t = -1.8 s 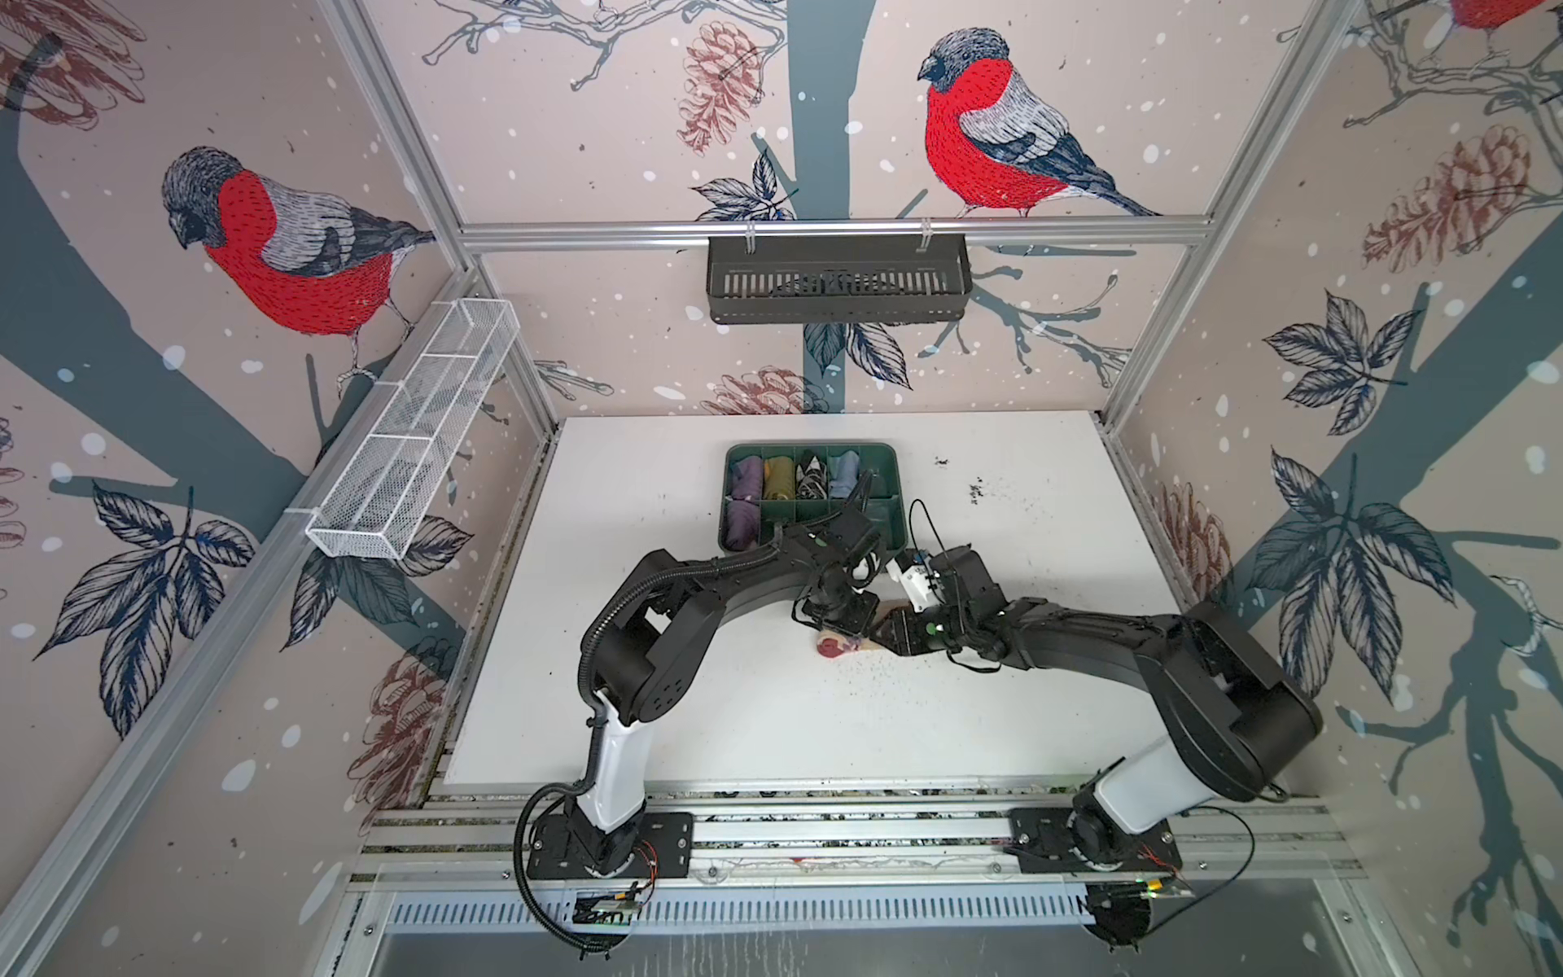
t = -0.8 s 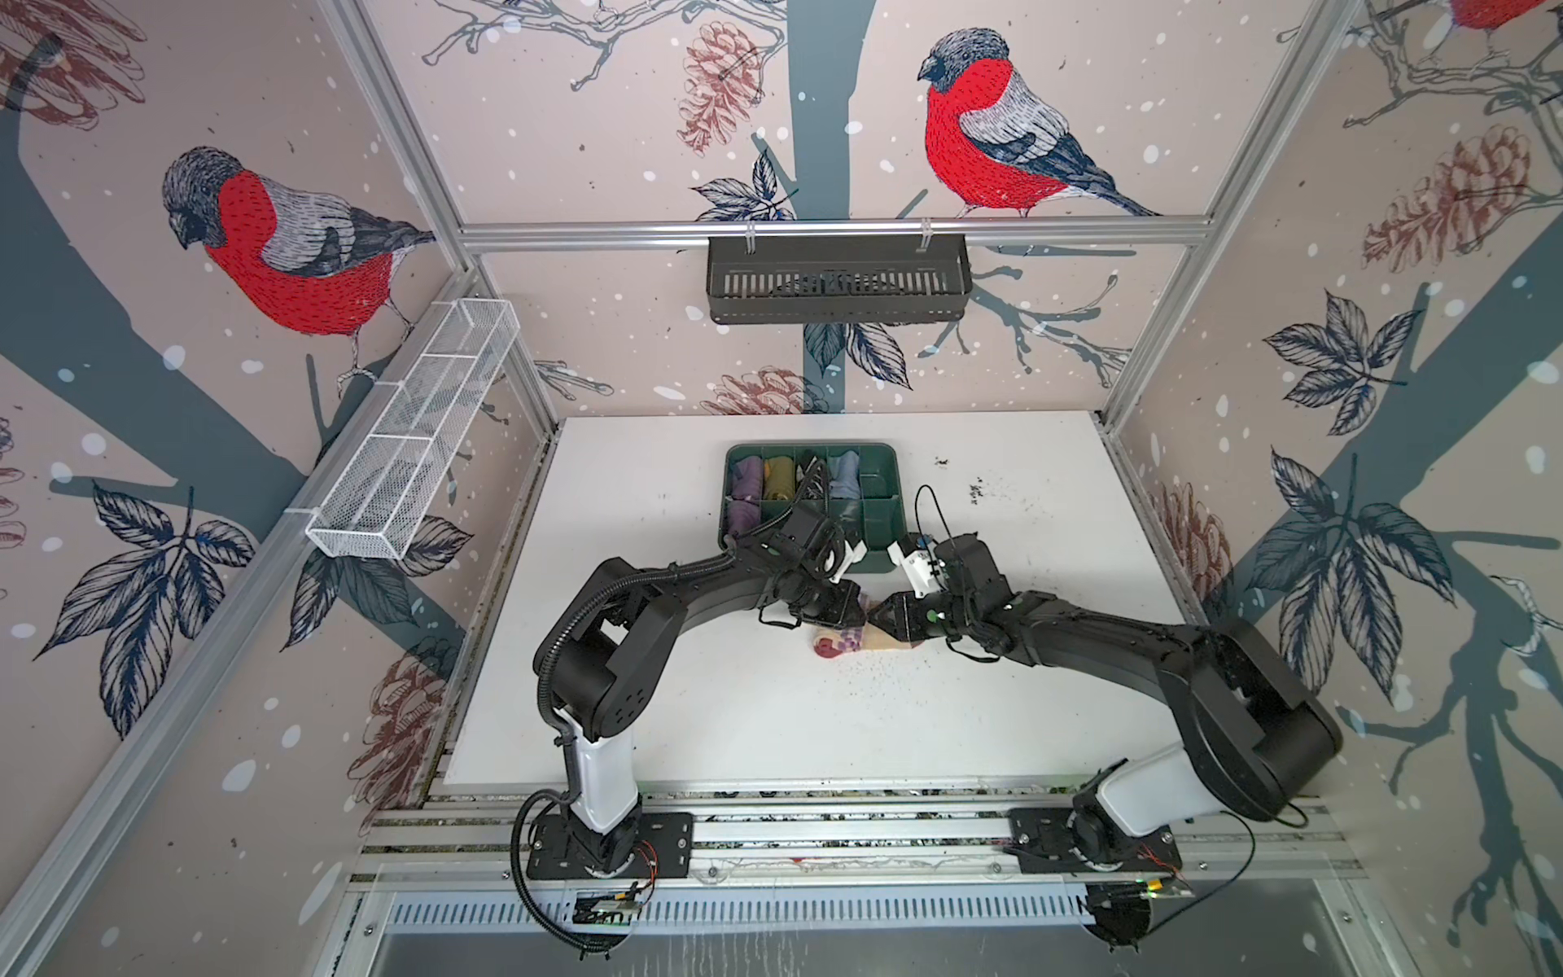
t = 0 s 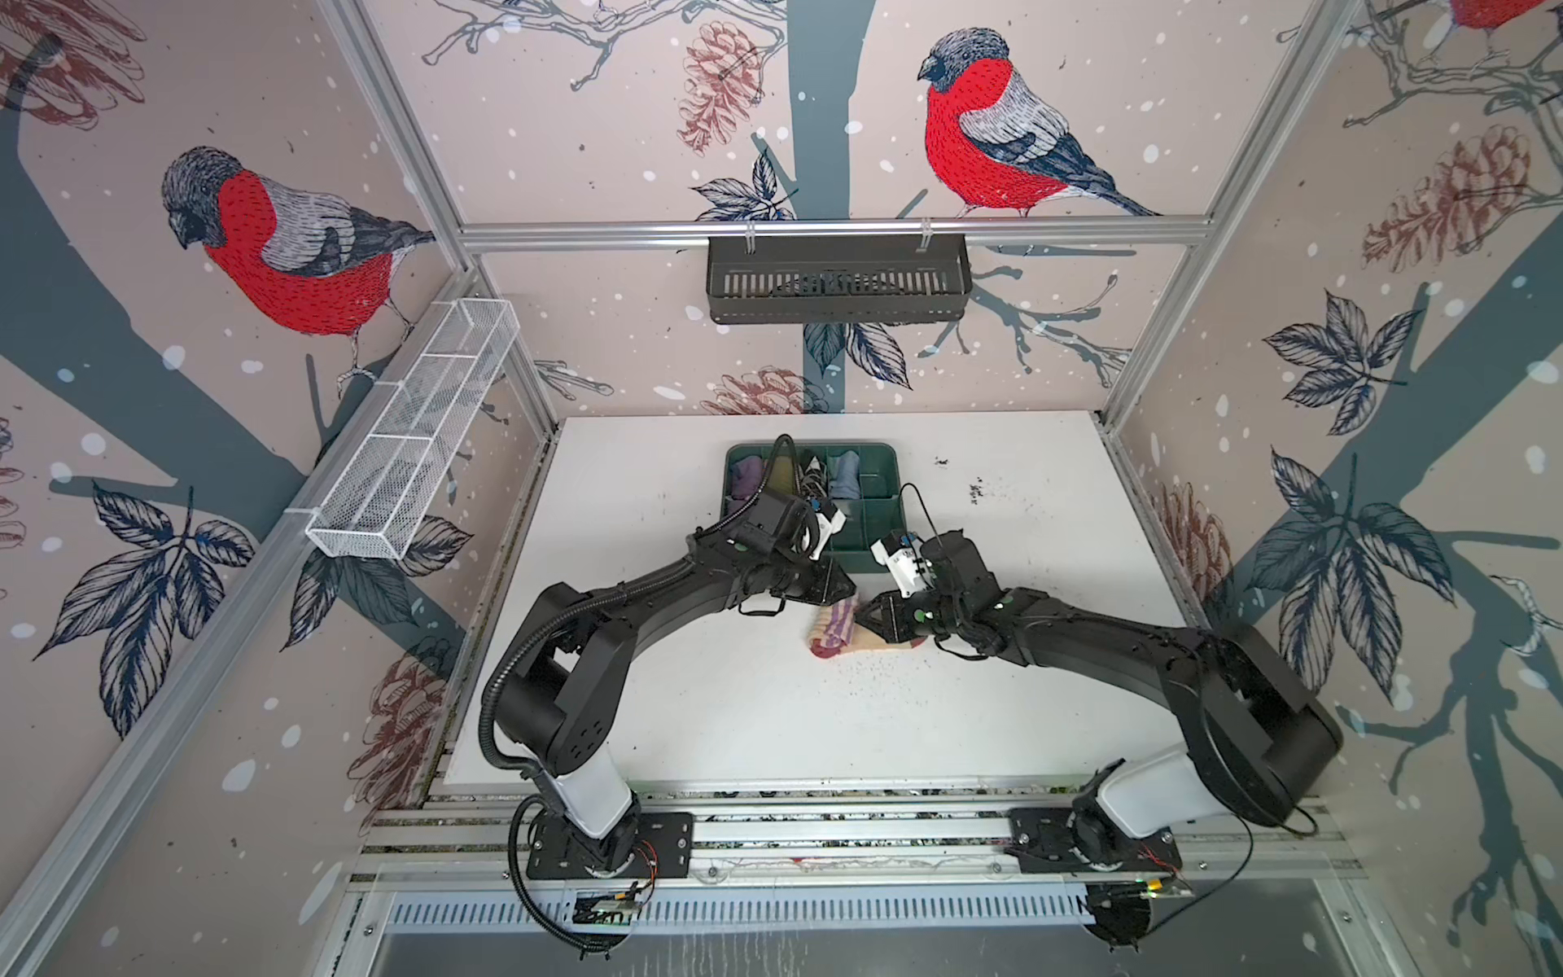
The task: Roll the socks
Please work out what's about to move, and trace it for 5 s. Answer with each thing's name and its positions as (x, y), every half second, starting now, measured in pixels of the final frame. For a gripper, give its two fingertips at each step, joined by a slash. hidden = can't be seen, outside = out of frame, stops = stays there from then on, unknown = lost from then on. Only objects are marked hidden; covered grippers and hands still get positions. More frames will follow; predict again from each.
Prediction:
robot's left gripper: (847, 589)/(854, 590) (801, 598)/(813, 598) (798, 615)/(813, 613) (807, 617)/(822, 615) (823, 620)/(838, 619) (834, 611)/(848, 611) (835, 619)/(847, 620) (851, 622)/(851, 622) (847, 635)/(848, 635) (833, 629)/(835, 629) (817, 620)/(818, 620)
robot's right gripper: (856, 616)/(861, 615) (821, 610)/(827, 608) (841, 631)/(848, 629) (853, 624)/(859, 622) (856, 626)/(862, 625) (857, 626)/(862, 625) (857, 626)/(863, 624) (858, 626)/(864, 625) (862, 619)/(878, 616) (895, 611)/(914, 610) (898, 614)/(918, 614)

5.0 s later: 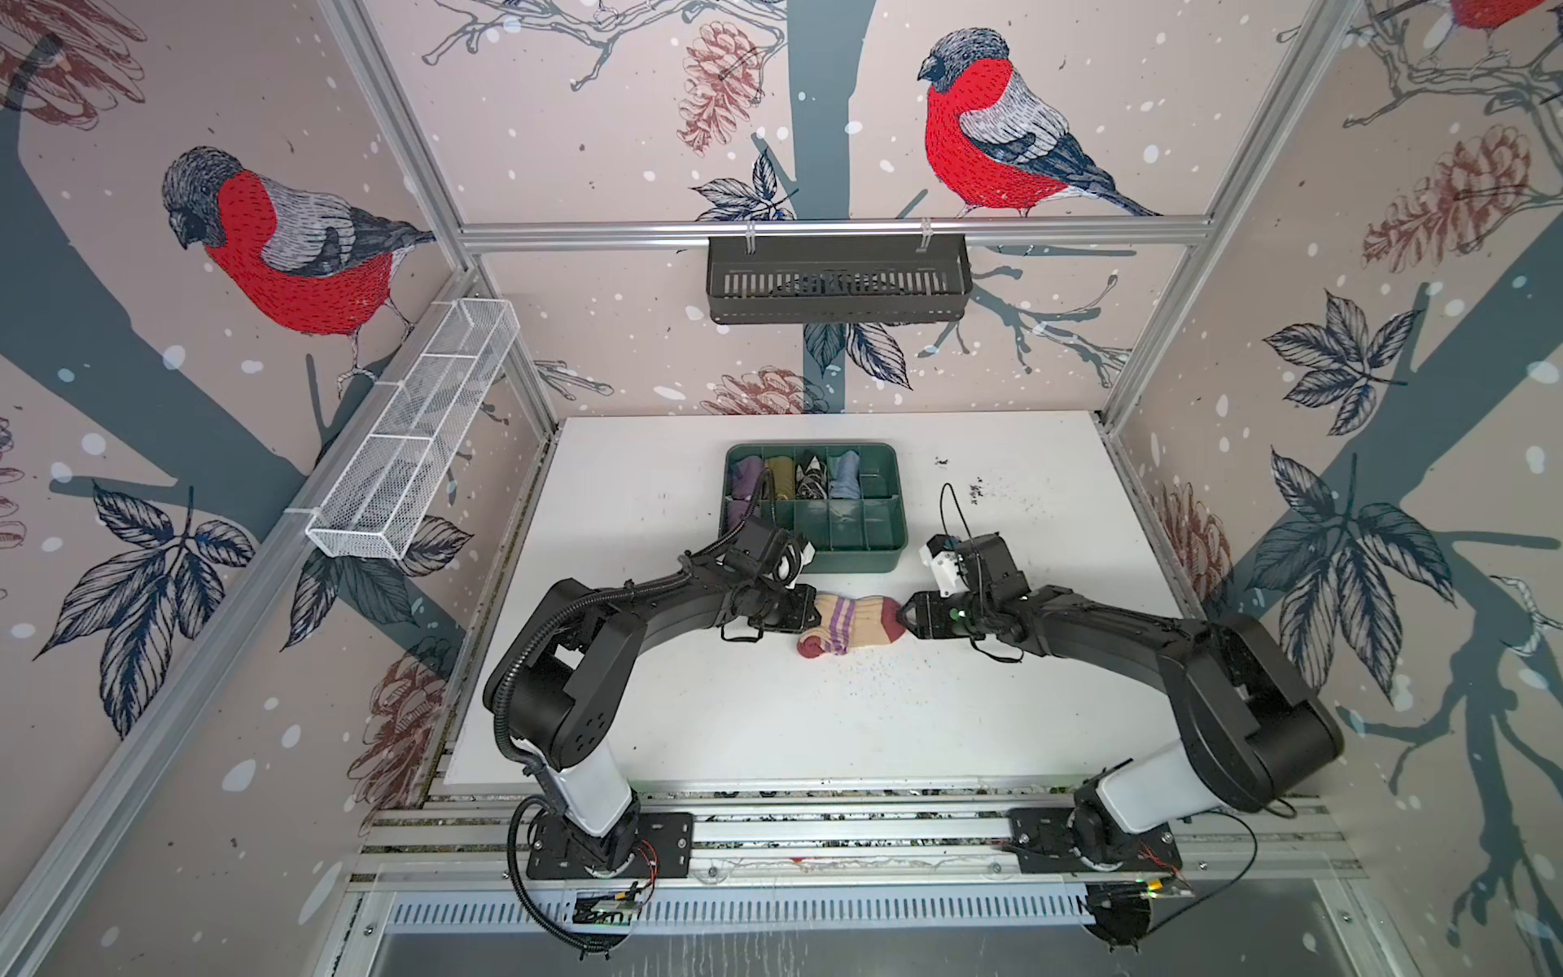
robot's left gripper: (817, 620)/(818, 620) (816, 621)/(817, 621) (809, 613)/(811, 613) (816, 603)/(818, 604) (828, 601)/(830, 602) (835, 603)/(837, 604) (841, 604)/(843, 605) (853, 609)/(863, 614) (866, 616)/(867, 616) stops
robot's right gripper: (898, 614)/(918, 614) (891, 608)/(904, 608) (894, 619)/(896, 619) (887, 617)/(900, 616) (880, 621)/(886, 620) (871, 625)/(874, 625) (864, 615)/(867, 616) (862, 613)/(865, 614) (864, 612)/(867, 613) (872, 609)/(880, 611) (880, 606)/(891, 608)

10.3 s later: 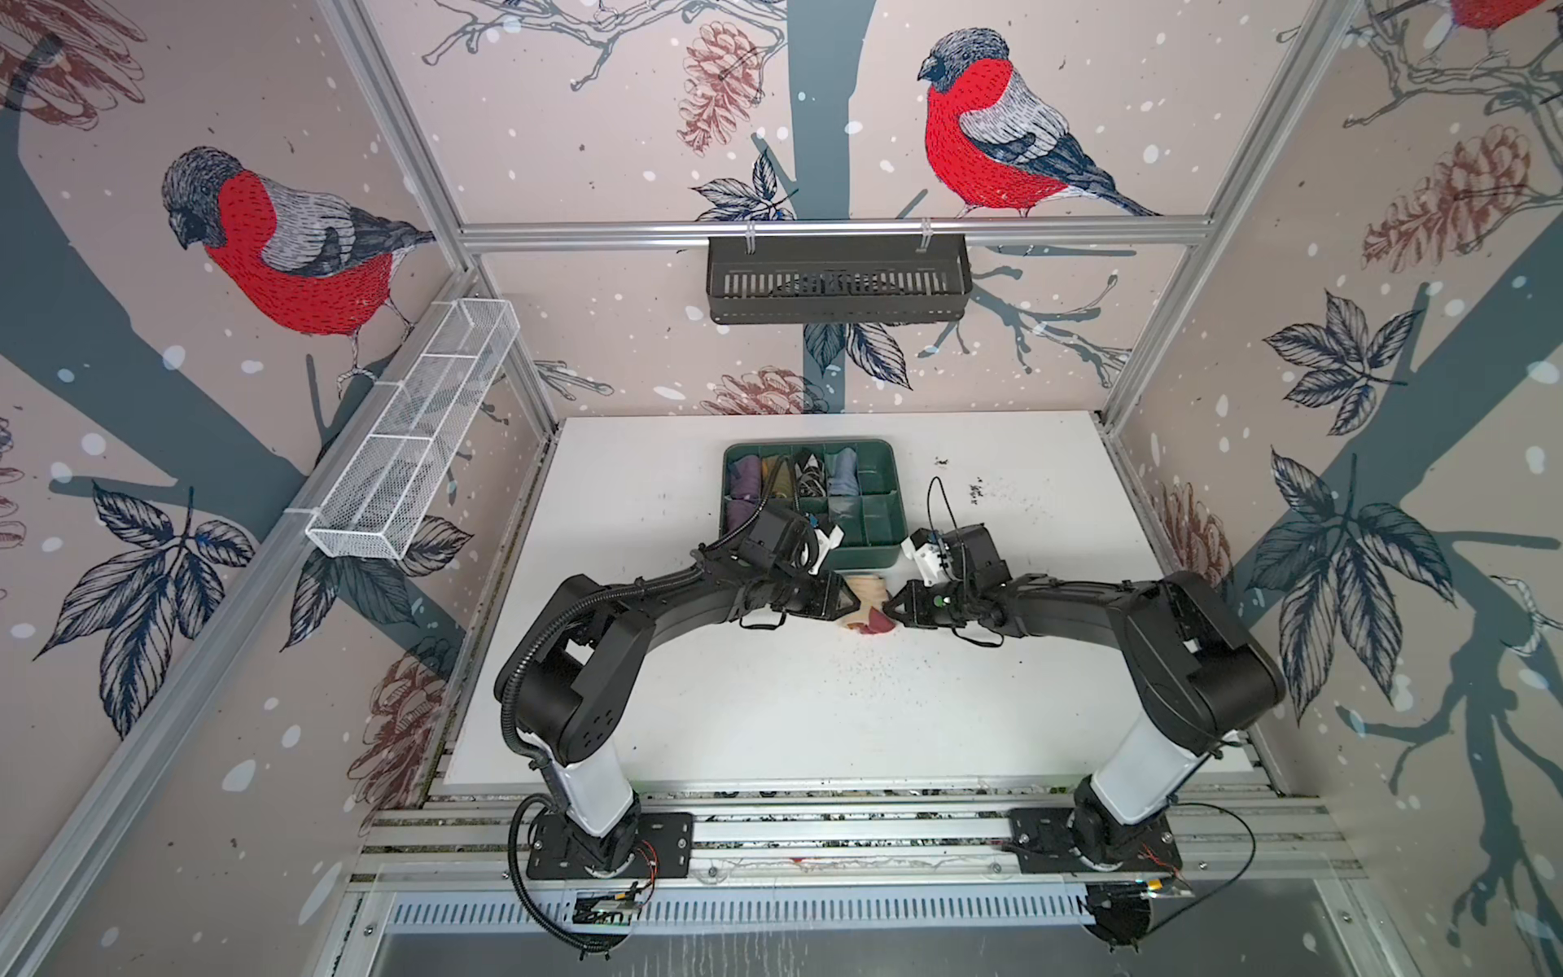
striped beige and red socks: (864, 606) (862, 603) (862, 603) (860, 603) (859, 604) (857, 605) (859, 601) (857, 543) (837, 499) (808, 504) (788, 514)
robot's left gripper: (841, 604)/(858, 605) (827, 606)/(844, 606) (834, 602)/(854, 602) (841, 601)/(860, 601) (850, 601)/(862, 602) (852, 603)/(855, 603) (850, 604)/(853, 604) (860, 539)/(863, 539) (829, 496)/(831, 496) (793, 510)/(795, 510) (773, 517)/(776, 516)
robot's right gripper: (885, 607)/(887, 607) (883, 606)/(884, 607) (881, 606)/(882, 606) (877, 606)/(878, 606) (876, 606)/(878, 606) (876, 605)/(877, 606) (899, 573)/(901, 573) (915, 566)/(917, 566) stops

